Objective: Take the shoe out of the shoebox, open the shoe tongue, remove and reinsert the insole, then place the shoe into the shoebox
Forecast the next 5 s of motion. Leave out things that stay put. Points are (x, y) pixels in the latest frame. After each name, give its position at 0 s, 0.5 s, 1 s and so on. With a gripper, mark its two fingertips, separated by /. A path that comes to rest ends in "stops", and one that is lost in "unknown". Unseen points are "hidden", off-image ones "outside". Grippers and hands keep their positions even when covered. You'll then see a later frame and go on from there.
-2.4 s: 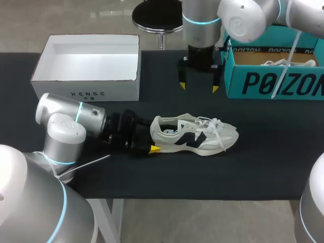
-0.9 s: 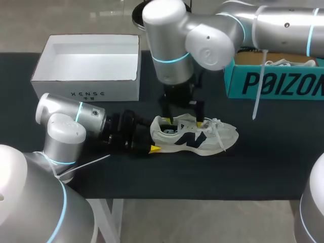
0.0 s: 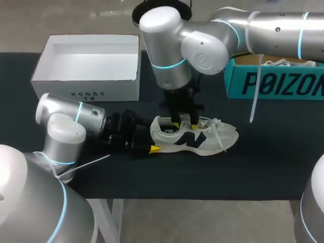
robot's right gripper: (180, 128)/(193, 129) (188, 124)/(189, 125) (181, 120)/(197, 121) (184, 120)/(193, 120) (190, 119)/(191, 119) (205, 111)/(206, 111) (210, 105)/(218, 108) (189, 99)/(213, 108) (190, 108)/(215, 116) (183, 109)/(207, 118) (184, 123)/(201, 129)

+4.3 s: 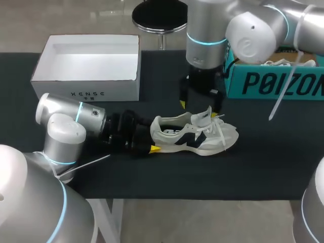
robot's right gripper: (186, 108)/(211, 116) (183, 117)/(201, 124) (181, 118)/(205, 128) (185, 118)/(211, 125) (180, 114)/(206, 120) (186, 112)/(212, 116) (177, 115)/(203, 119) (183, 116)/(209, 122) (183, 115)/(209, 119) (188, 119)/(214, 120) (201, 120)/(214, 120)

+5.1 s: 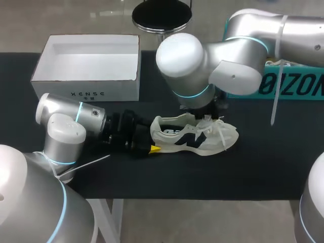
robot's right gripper: (204, 120)/(213, 120) (219, 118)/(219, 118) (217, 112)/(225, 114) (194, 102)/(219, 111) (196, 108)/(217, 126) (189, 100)/(211, 117) (180, 104)/(208, 110) (179, 106)/(206, 102) (181, 105)/(204, 91) (184, 106)/(206, 90) (180, 102)/(200, 85)

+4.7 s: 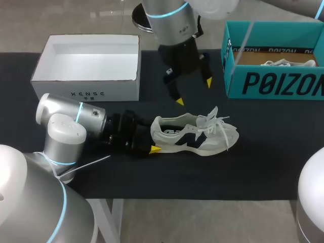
robot's right gripper: (183, 104)/(206, 88) (180, 103)/(196, 83) (187, 106)/(194, 82) (188, 107)/(192, 85) (189, 109)/(190, 105) (189, 110)/(189, 110) (187, 122)/(187, 121) (190, 123)/(190, 122) (191, 122)/(191, 122) (190, 131)/(190, 131) (187, 136)/(188, 130)

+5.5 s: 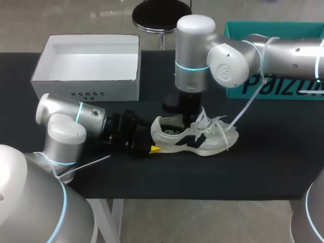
robot's right gripper: (187, 141)/(188, 135) (186, 140)/(186, 140) (186, 141)/(186, 141) (189, 131)/(189, 131) (192, 126)/(192, 125) (187, 131)/(187, 131) (187, 136)/(189, 127) (188, 141)/(190, 132) (184, 141)/(186, 135) (184, 141)/(184, 140) (184, 140)/(184, 139)

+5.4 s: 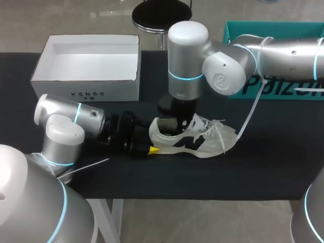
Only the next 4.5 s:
white sneaker: (193, 137) (194, 137) (194, 136) (194, 136) (194, 135) (191, 129) (192, 129) (194, 134) stops
black insole: (193, 138) (195, 135) (198, 132) (200, 129) (190, 122) (182, 115) (176, 112) (170, 113) (168, 99) (171, 74)
robot's right gripper: (183, 138)/(184, 138) (186, 133)/(186, 132) (194, 127)/(195, 126) (200, 125)/(201, 124) (187, 115)/(187, 115) (174, 100)/(174, 100) (173, 111)/(173, 110) (165, 105)/(165, 104) (164, 89)/(164, 89) (167, 63)/(167, 62)

